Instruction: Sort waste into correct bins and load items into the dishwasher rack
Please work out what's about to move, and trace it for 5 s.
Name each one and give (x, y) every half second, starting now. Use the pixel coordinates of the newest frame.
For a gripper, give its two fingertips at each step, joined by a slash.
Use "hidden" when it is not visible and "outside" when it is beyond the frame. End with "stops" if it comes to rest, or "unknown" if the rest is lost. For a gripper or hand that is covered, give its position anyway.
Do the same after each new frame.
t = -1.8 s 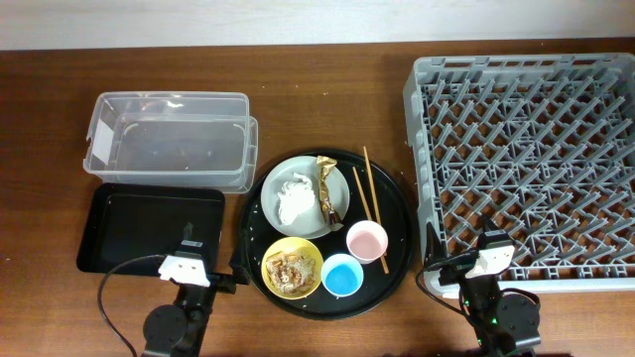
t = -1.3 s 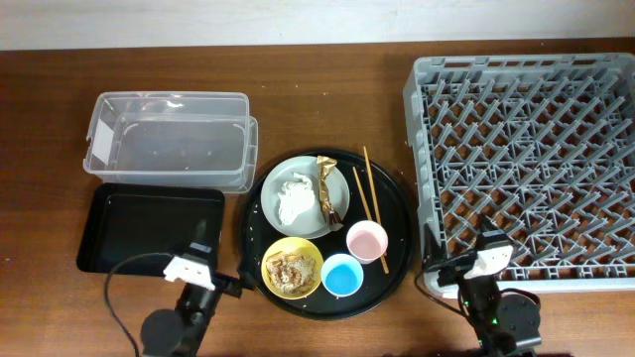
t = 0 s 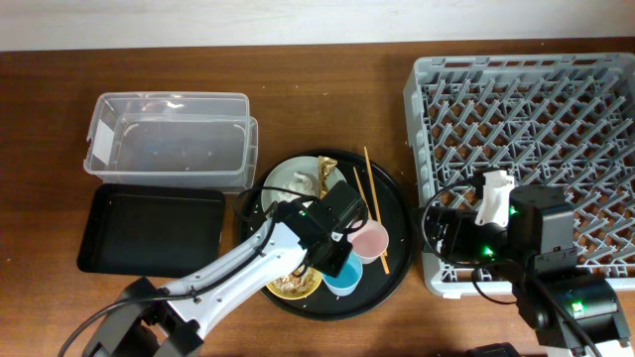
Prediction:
blue cup: (342, 275) (339, 230) (334, 199) (337, 201) (344, 216) (346, 213) (447, 223) (462, 232) stops
pink cup: (367, 241) (371, 206) (374, 185) (374, 185) (374, 185) (374, 185) (374, 185) (374, 185) (374, 185) (352, 181) (325, 175)
robot's left gripper: (320, 255)/(333, 261) (292, 208)/(292, 208) (312, 188)/(312, 188) (317, 196)/(317, 196) (323, 206)/(323, 206) (326, 203)/(326, 203) (269, 188)/(305, 196) (262, 186)/(301, 194) (336, 173)/(372, 193) (352, 191)/(354, 192) (313, 166)/(313, 166)
robot's right gripper: (413, 212)/(457, 216) (403, 218)/(444, 216) (350, 234)/(359, 195) (362, 225)/(365, 186) (346, 243)/(342, 198) (346, 235)/(343, 202) (444, 209)/(465, 216) (448, 213)/(483, 224) (447, 198)/(488, 213) (445, 204)/(487, 219) (369, 221)/(384, 194)

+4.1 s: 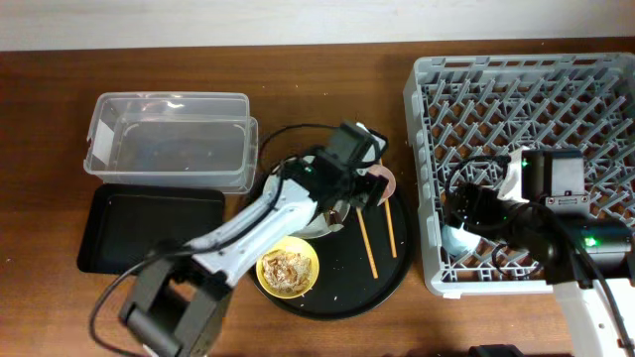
pink cup: (374, 185) (347, 179) (319, 174) (343, 183) (401, 200) (482, 221) hidden hidden hidden hidden hidden
yellow bowl: (288, 267) (288, 267) (288, 267) (288, 267) (288, 267) (288, 267) (288, 267) (282, 262) (220, 235) (182, 213) (183, 204)
food scraps: (287, 271) (287, 271) (287, 271) (287, 271) (287, 271) (287, 271) (287, 271) hidden (172, 220) (169, 222) (165, 226)
wooden chopstick: (386, 202) (376, 203) (366, 204) stops
robot's left gripper: (348, 171)/(381, 189) (349, 194)/(349, 194) (312, 170)/(312, 170) (324, 183)/(324, 183) (293, 186)/(322, 197) (292, 186)/(321, 197) (274, 226)/(310, 235) (306, 271)/(317, 274) (243, 230)/(243, 230) (169, 188)/(169, 188) (166, 186)/(166, 186)
robot's right gripper: (446, 202)/(488, 217) (445, 204)/(487, 220) (355, 231)/(365, 196) (323, 212)/(327, 185) (523, 218)/(554, 235) (495, 206)/(535, 235) (431, 202)/(476, 204) (424, 201)/(469, 206) stops

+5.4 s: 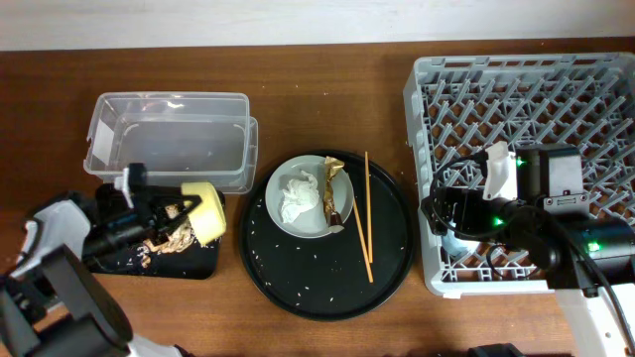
yellow bowl: (203, 212) (280, 255) (311, 267) stops
crumpled white napkin: (300, 196) (300, 196) (300, 196) (278, 213) (197, 202) (225, 150) (228, 147) (231, 144) stops
gold wrapper: (332, 194) (332, 194) (332, 194) (332, 194) (332, 194) (323, 192) (274, 180) (225, 168) (186, 159) stops
robot's left gripper: (199, 198)/(199, 198) (306, 260)/(306, 260) (307, 222)/(344, 236) (295, 203)/(296, 203) (190, 200)/(190, 200) (216, 141)/(250, 134) (320, 177)/(343, 191) (226, 112)/(226, 112) (212, 140)/(264, 145) (228, 174)/(284, 199) (185, 201)/(245, 219)

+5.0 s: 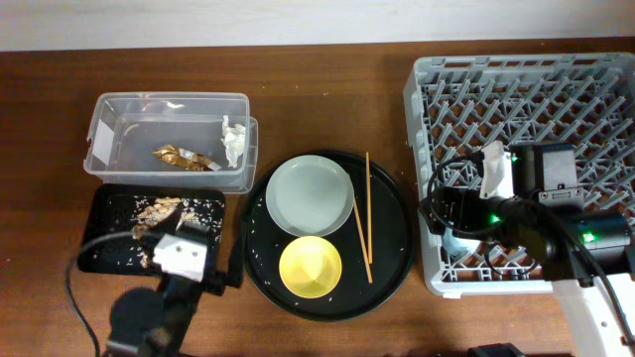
yellow bowl: (311, 267) (311, 267) (311, 267) (311, 267) (322, 261) (385, 221) (476, 159) hidden (460, 157) stops
robot's left gripper: (185, 201)/(245, 219) (197, 220)/(250, 234) stops
robot's right gripper: (421, 206)/(468, 212) (421, 207)/(468, 213) (421, 207)/(468, 213) (346, 245)/(385, 239) (335, 276)/(341, 275) (540, 163)/(540, 163) (534, 147)/(534, 147) (475, 168)/(502, 165) (356, 212)/(373, 212) (362, 210)/(376, 211) (369, 210)/(374, 210)

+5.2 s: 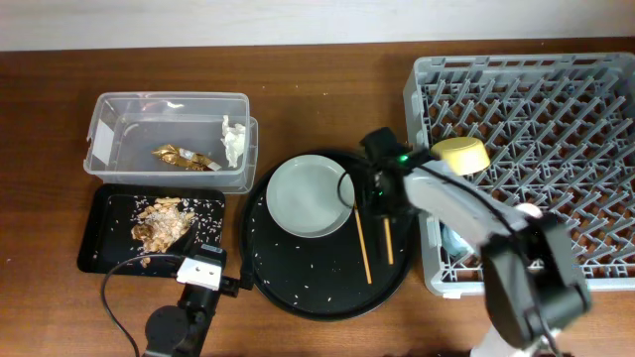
grey plate: (310, 196) (310, 196) (310, 196) (310, 196) (310, 196) (310, 196) (310, 196) (413, 140) (500, 115) (529, 136) (532, 142)
wooden chopstick: (385, 208) hidden hidden (431, 149) (431, 149) hidden hidden hidden hidden hidden hidden
wooden chopstick: (359, 228) (359, 228) (361, 228) (379, 212) (432, 149) hidden hidden hidden hidden hidden hidden
robot's right gripper: (381, 210)/(382, 210) (440, 157)/(442, 157) (368, 184)/(385, 180) (367, 235)/(367, 235) (443, 159)/(444, 159) (431, 169)/(449, 169) (343, 191)/(357, 193) (402, 158)/(402, 158) (599, 114)/(599, 115) (566, 108)/(566, 108) (469, 120)/(512, 93)

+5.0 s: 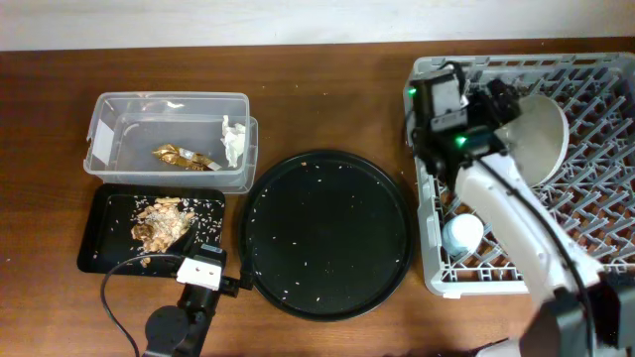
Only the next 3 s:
robot's right gripper: (469, 120)/(512, 93) (317, 240)/(370, 195) (455, 181)/(518, 170) (439, 232)/(489, 226) (437, 223)/(486, 217) stops

